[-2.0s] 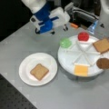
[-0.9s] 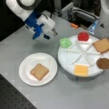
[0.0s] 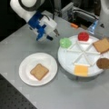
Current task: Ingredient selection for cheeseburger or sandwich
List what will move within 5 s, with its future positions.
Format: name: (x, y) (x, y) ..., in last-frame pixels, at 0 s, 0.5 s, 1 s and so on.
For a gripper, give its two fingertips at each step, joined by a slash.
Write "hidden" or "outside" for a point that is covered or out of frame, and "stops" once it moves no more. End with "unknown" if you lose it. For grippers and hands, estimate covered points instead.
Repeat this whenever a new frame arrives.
gripper: (53, 40)/(59, 37) (56, 41)/(62, 37) (61, 39)/(66, 35) (61, 39)/(67, 36) (61, 41)/(68, 38) (61, 40)/(68, 37) (62, 40)/(68, 37) (62, 42)/(69, 38) (63, 42)/(69, 37) stops

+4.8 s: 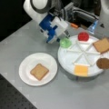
green lettuce slice: (66, 43) (66, 43) (66, 42) (66, 42) (65, 40) (64, 38) (60, 37) (57, 40) (50, 45) (46, 46) (42, 48)
gripper: (63, 42)/(69, 38) (64, 41)/(67, 39) (66, 40)/(66, 40) (65, 40)/(66, 40) (65, 38)/(65, 38) (63, 35)/(64, 35) (59, 35)/(59, 35) (56, 38)/(56, 38) (50, 42)/(50, 42) (46, 44)/(46, 44) (43, 46)/(43, 46)

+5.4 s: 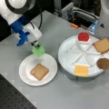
green lettuce slice: (38, 50) (38, 54) (38, 59) (37, 62) (36, 64) (37, 67) (38, 68) (38, 69) (39, 69) (40, 71) (40, 71)
gripper: (38, 48)/(38, 48) (37, 52)/(37, 52) (38, 57)/(38, 57) (35, 59)/(36, 59) (36, 62)/(36, 62) (37, 65)/(37, 65) (38, 66)/(38, 66) (38, 67)/(38, 67) (38, 67)/(38, 67) (36, 67)/(40, 67) (35, 66)/(40, 66)

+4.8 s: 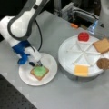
gripper: (35, 66)/(41, 67) (34, 65)/(40, 65) (35, 61)/(41, 60) (37, 59)/(43, 59) (46, 55)/(54, 55) (56, 50)/(66, 52) (65, 44)/(76, 49) (74, 46)/(87, 51) (78, 46)/(91, 53) stops

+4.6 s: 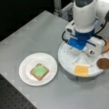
brown burger patty: (104, 64) (104, 64) (104, 64) (104, 64) (104, 63) (104, 63) (104, 63) (105, 60) (106, 58) (106, 55) (105, 52)
yellow cheese slice: (81, 71) (81, 71) (81, 71) (81, 71) (82, 71) (82, 71) (83, 71) (86, 71) (89, 71) (93, 70) (96, 69)
gripper: (78, 46)/(91, 52) (78, 46)/(90, 52) (78, 46)/(90, 53) (77, 47)/(90, 54) (77, 49)/(90, 55) (77, 49)/(90, 55) (78, 50)/(91, 56) (78, 51)/(93, 56) (78, 52)/(93, 55) (78, 53)/(92, 53) (77, 53)/(92, 52)

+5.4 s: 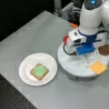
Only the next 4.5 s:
red tomato slice: (68, 40) (67, 41) (67, 41) (66, 42) (66, 42) (66, 42) stops
brown burger patty: (105, 50) (104, 49) (104, 48) (104, 48) (103, 48) (104, 48) (104, 48) stops
yellow cheese slice: (98, 68) (100, 67) stops
gripper: (77, 54)/(91, 51) (78, 54)/(91, 51) (78, 55)/(91, 50) (78, 55)/(91, 50) (78, 55)/(91, 50) (78, 55)/(91, 50) (77, 54)/(91, 51) (78, 53)/(92, 51) (80, 52)/(94, 49) (81, 47)/(96, 44)

